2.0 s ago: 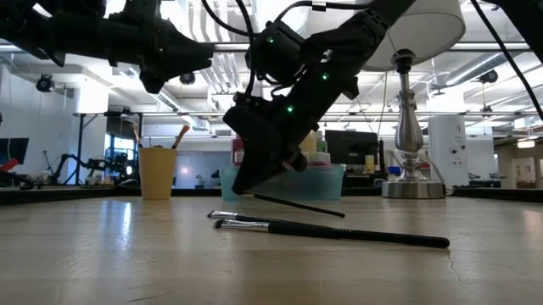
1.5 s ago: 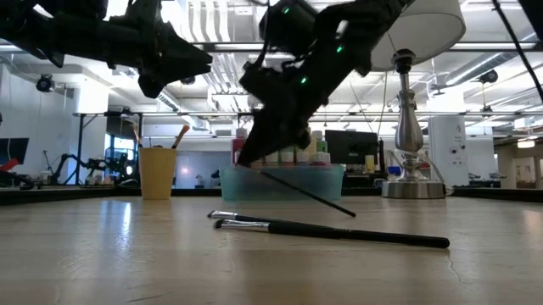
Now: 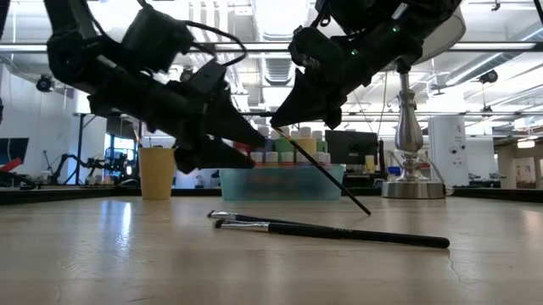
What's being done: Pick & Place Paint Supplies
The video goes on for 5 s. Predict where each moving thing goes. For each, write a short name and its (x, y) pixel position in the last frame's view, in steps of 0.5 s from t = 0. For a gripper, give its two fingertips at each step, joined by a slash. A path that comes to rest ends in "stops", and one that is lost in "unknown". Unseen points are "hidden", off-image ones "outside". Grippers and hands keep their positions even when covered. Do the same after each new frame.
thin black paintbrush: (321, 169) (321, 169) (321, 169) (322, 166) (302, 151) (278, 133) (182, 52) (166, 53) (158, 74) (160, 108) (163, 142)
robot's left gripper: (248, 163)/(259, 141) (285, 155)/(297, 133) (290, 141)/(298, 128) (293, 137)/(294, 136) (292, 138)/(293, 137) (269, 143)/(269, 143) (207, 70)/(207, 70) (150, 32)/(150, 31) (156, 71)/(157, 71) (165, 99)/(166, 99) (165, 121)/(165, 121)
robot's right gripper: (271, 123)/(271, 123) (271, 123)/(271, 123) (270, 122)/(270, 122) (269, 121)/(269, 121) (268, 116)/(270, 120) (299, 104)/(304, 117) (320, 141)/(325, 147) (316, 139)/(322, 145) (319, 144)/(326, 151) (322, 147)/(328, 153) (325, 151)/(331, 156)

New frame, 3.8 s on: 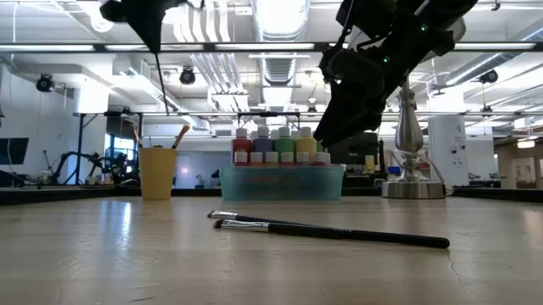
thin black paintbrush: (157, 61) (159, 95) (162, 128) (164, 155) (163, 157) stops
robot's left gripper: (154, 51)/(155, 51) (161, 89)/(162, 89) (172, 110)/(173, 110) (164, 137)/(165, 137) (161, 135)/(169, 135) (161, 102)/(172, 101) (168, 51)/(179, 46) (172, 3)/outside outside outside (215, 72)/(213, 70)
robot's right gripper: (315, 138)/(322, 145) (321, 146)/(328, 153) (324, 150)/(330, 155) (324, 151)/(331, 156) (323, 150)/(331, 156) (323, 150)/(331, 156) (323, 150)/(330, 155) (320, 147)/(326, 152) stops

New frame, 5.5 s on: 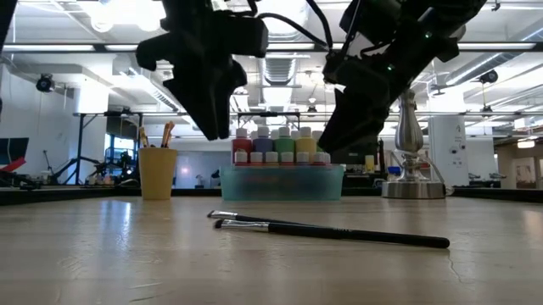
black angled brush with silver ferrule: (279, 223) (279, 223) (279, 223) (279, 223) (279, 222) (279, 220) (279, 218) (281, 216) (284, 213) (288, 211) (307, 188)
robot's left gripper: (220, 132)/(210, 133) (226, 151)/(214, 152) (227, 174)/(213, 176) (221, 190)/(203, 193) (213, 218)/(198, 222) (205, 217)/(200, 219) (198, 213)/(198, 213) (213, 200)/(213, 200) (215, 199)/(215, 199) (212, 199)/(212, 199) (231, 173)/(231, 173)
robot's right gripper: (319, 146)/(325, 151) (343, 148)/(346, 151) (370, 140)/(373, 143) (368, 136)/(371, 140) (367, 135)/(371, 140) (367, 135)/(371, 141) (367, 135)/(371, 140) (361, 128)/(362, 136) (337, 115)/(329, 130) (306, 160)/(299, 171) (301, 167)/(295, 176)

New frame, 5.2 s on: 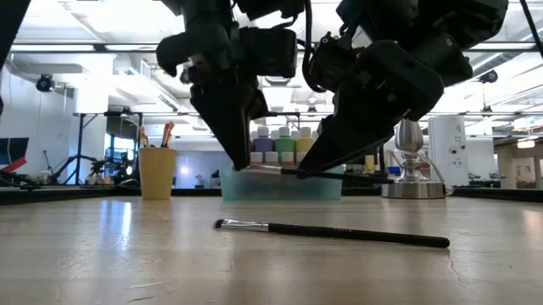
black angled brush with silver ferrule: (316, 175) (321, 165) (339, 164) (357, 163) hidden hidden hidden hidden hidden hidden hidden
robot's left gripper: (239, 160)/(239, 160) (243, 147)/(243, 147) (242, 147)/(242, 147) (188, 149)/(182, 148) (144, 183)/(139, 185) (197, 166)/(195, 164) (278, 55)/(277, 48) outside outside outside outside
robot's right gripper: (301, 169)/(296, 176) (299, 169)/(296, 174) (301, 176)/(301, 176) (335, 177)/(335, 177) (381, 146)/(381, 146) (381, 89)/(380, 89) (375, 21)/(375, 21) outside outside stops

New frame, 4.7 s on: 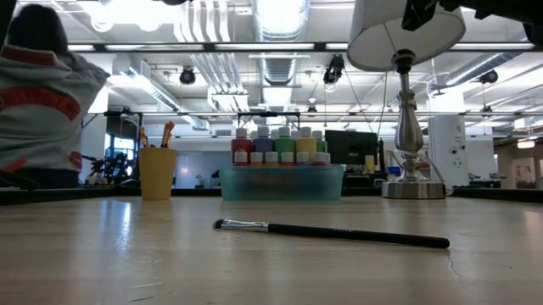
black angled brush with silver ferrule: hidden hidden hidden hidden hidden hidden hidden (194, 39) (179, 78) (167, 108) (160, 133)
robot's left gripper: outside outside outside outside outside outside outside (195, 12)/(195, 11) (182, 57)/(183, 57) (172, 89)/(173, 88) (162, 109)/(163, 109)
robot's right gripper: outside outside outside outside outside outside outside/(367, 6) outside/(362, 19) outside/(362, 24) outside/(362, 27) outside/(360, 31)

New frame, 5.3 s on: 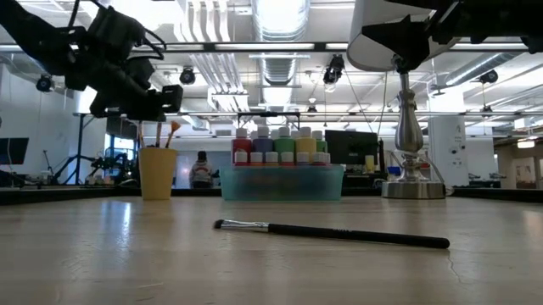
black angled brush with silver ferrule: (158, 146) (159, 151) (159, 155) (158, 159) (158, 159) (158, 159) (158, 159) hidden hidden hidden hidden
robot's left gripper: (162, 117)/(163, 117) (166, 127)/(169, 126) (183, 98)/(195, 93) (227, 24)/(231, 11) (231, 18)/(225, 3) (250, 96)/(239, 90) (237, 154)/(221, 149) (227, 199)/(210, 199) (222, 220)/(204, 221) (214, 225)/(195, 233) (203, 231)/(196, 233)

